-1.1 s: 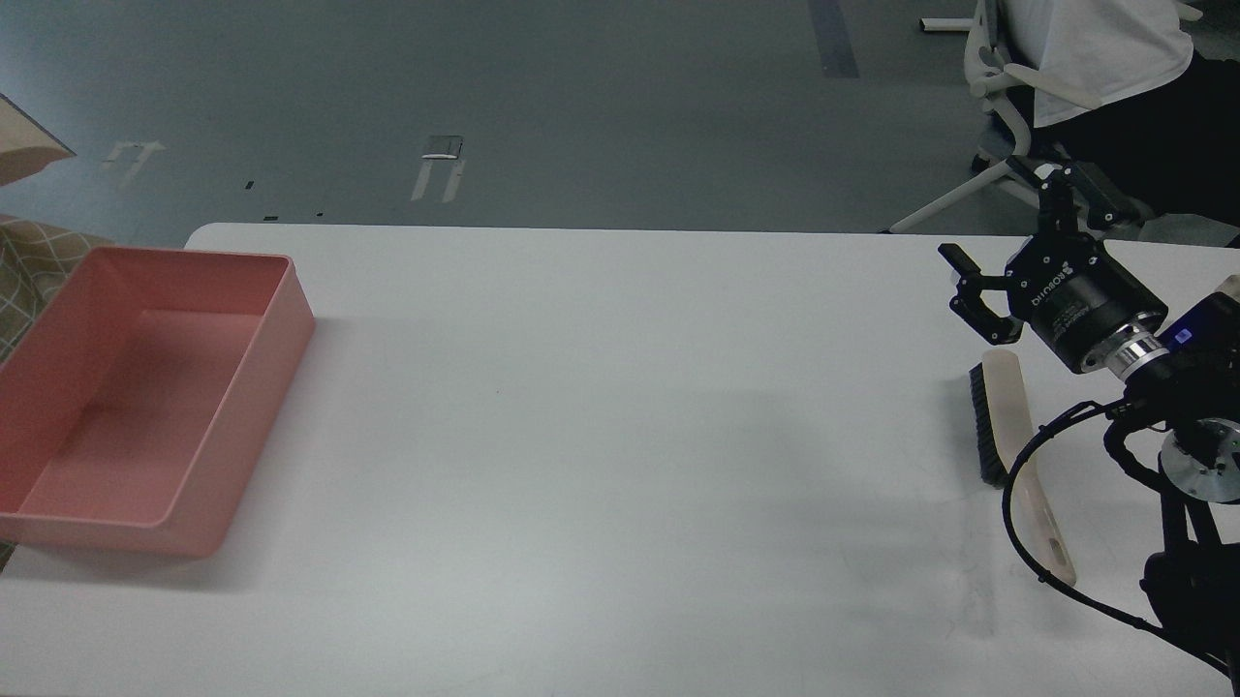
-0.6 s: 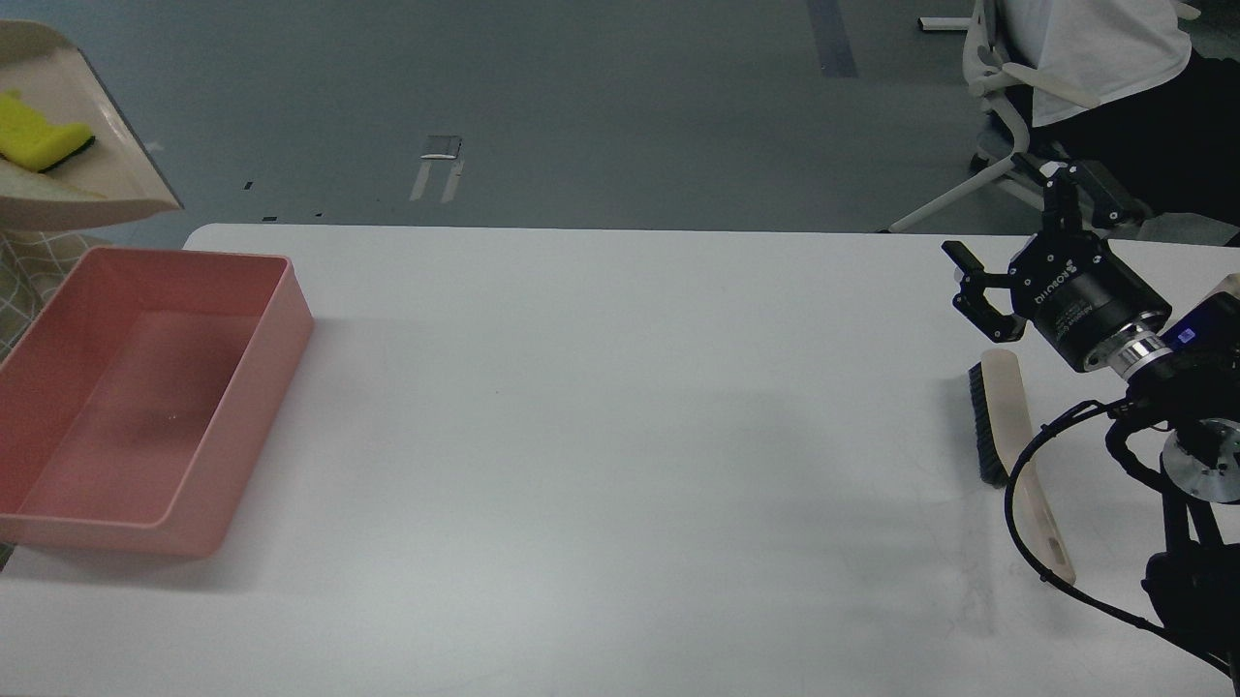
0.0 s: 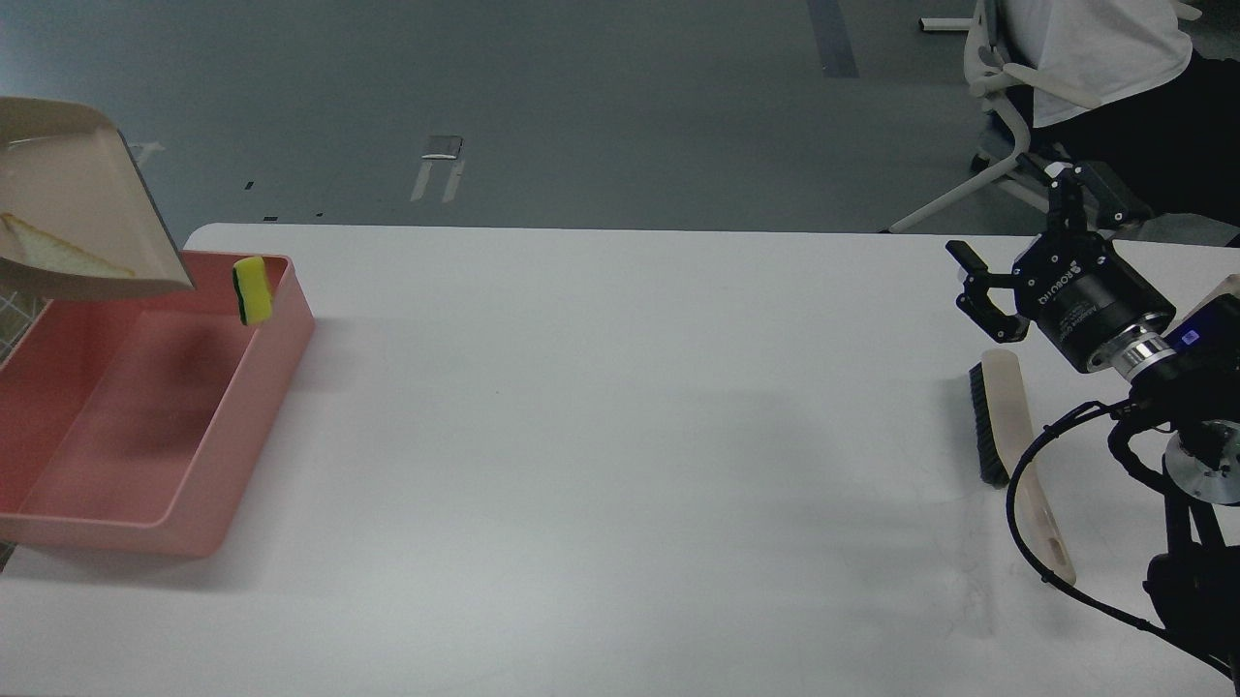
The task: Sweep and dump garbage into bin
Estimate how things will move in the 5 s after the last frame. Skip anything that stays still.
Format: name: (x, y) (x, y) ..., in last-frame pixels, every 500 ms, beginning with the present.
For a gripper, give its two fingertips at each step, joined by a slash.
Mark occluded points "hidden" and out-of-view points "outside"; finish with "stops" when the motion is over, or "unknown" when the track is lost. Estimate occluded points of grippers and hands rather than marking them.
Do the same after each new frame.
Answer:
beige dustpan: (43, 194) (39, 232) (46, 234) (46, 267) (58, 210) (67, 126) (145, 94) (332, 149) (458, 227) (555, 353) (625, 382)
yellow sponge piece: (252, 290) (215, 335) (215, 335) (215, 335) (215, 335) (215, 335) (215, 335) (215, 335) (215, 335) hidden (215, 335)
triangular bread slice: (58, 252) (72, 294) (95, 304) (174, 344) (217, 396) (209, 417) (203, 430) (203, 430) (203, 430) hidden hidden
robot's left gripper: outside outside outside outside outside outside outside (163, 86)/(172, 108) (263, 187)/(271, 207) (412, 320)/(414, 335) (474, 314)/(474, 327)
robot's right gripper: (1028, 155)/(958, 236) (1027, 158)/(957, 239) (1027, 158)/(956, 239) (1027, 158)/(957, 238) (1034, 156)/(962, 236) (1036, 155)/(963, 235) (1077, 157)/(1000, 236) (1140, 103)/(1048, 184) outside/(1000, 80) outside/(1032, 36) outside/(1028, 33)

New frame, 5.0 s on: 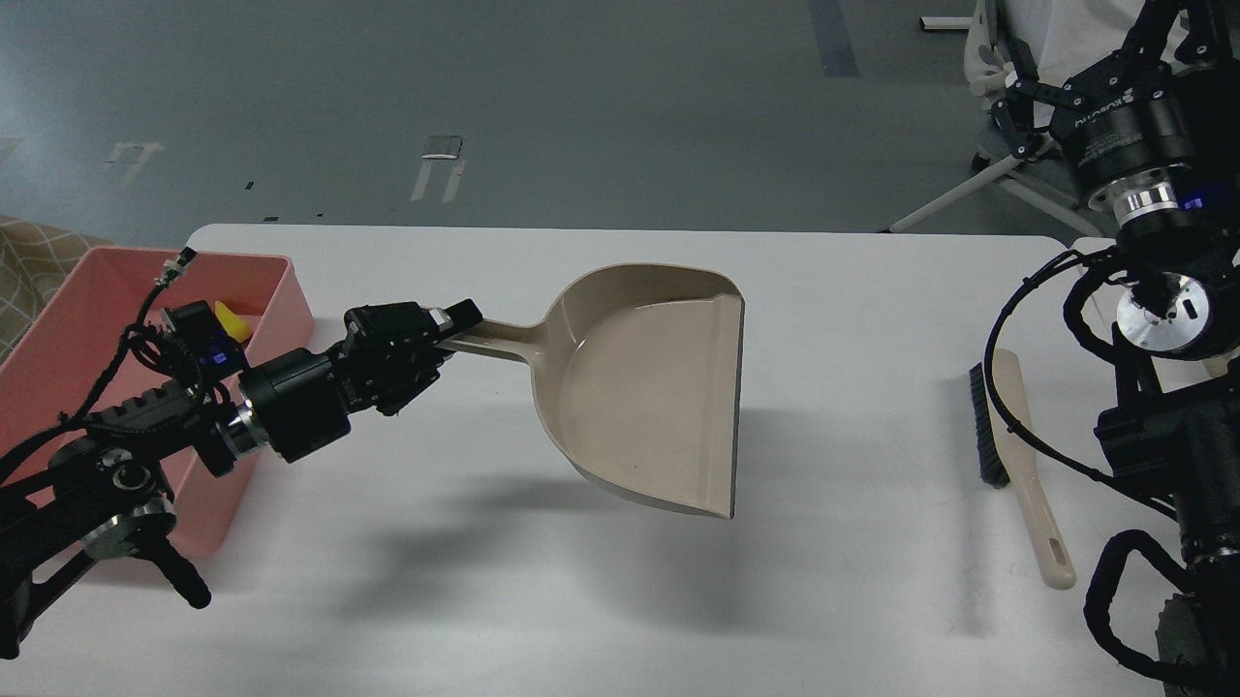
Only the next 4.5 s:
beige dustpan: (628, 383) (621, 403) (590, 412) stops
robot's left gripper: (475, 315)/(475, 328) (491, 343)/(488, 355) (477, 354)/(472, 367) (470, 346)/(458, 378) (431, 338)/(413, 379) (377, 325)/(354, 365) (312, 180)/(299, 238) (254, 30)/(294, 113) outside/(377, 76) (367, 13)/(415, 91)
robot's right gripper: outside/(1028, 33) outside/(1028, 32) outside/(1026, 34) outside/(1025, 35) outside/(1025, 40) outside/(1023, 51) outside/(1013, 36) outside outside/(933, 47) outside/(920, 43)

